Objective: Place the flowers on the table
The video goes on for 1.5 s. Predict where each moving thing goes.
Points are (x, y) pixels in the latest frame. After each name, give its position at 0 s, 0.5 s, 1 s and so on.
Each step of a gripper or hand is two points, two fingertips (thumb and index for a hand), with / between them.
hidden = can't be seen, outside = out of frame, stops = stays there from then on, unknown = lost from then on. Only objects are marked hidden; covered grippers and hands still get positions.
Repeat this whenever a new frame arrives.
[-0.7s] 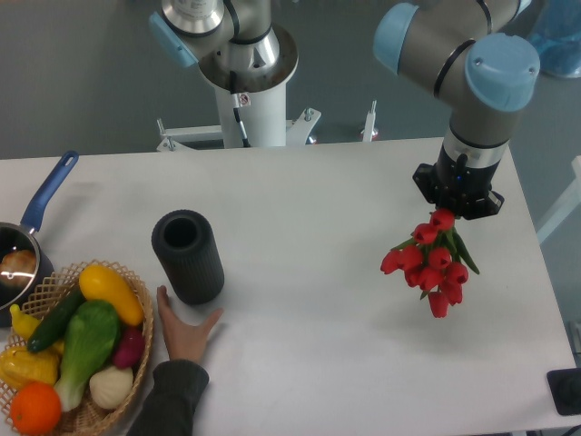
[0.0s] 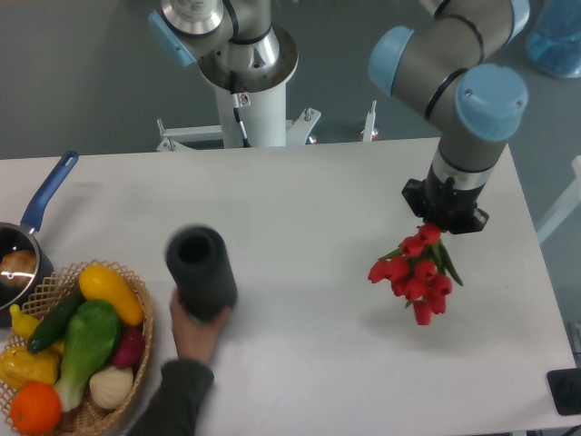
red tulip bouquet: (417, 271) (392, 290) (381, 301) (381, 301)
dark ribbed cylindrical vase: (202, 272) (213, 329) (212, 336) (212, 336)
black robot gripper: (435, 237)/(446, 242) (409, 253)/(426, 261) (403, 252)/(442, 271) (409, 249)/(465, 273)
human hand: (228, 309)/(176, 291) (234, 379)/(183, 354) (228, 402)/(177, 376) outside

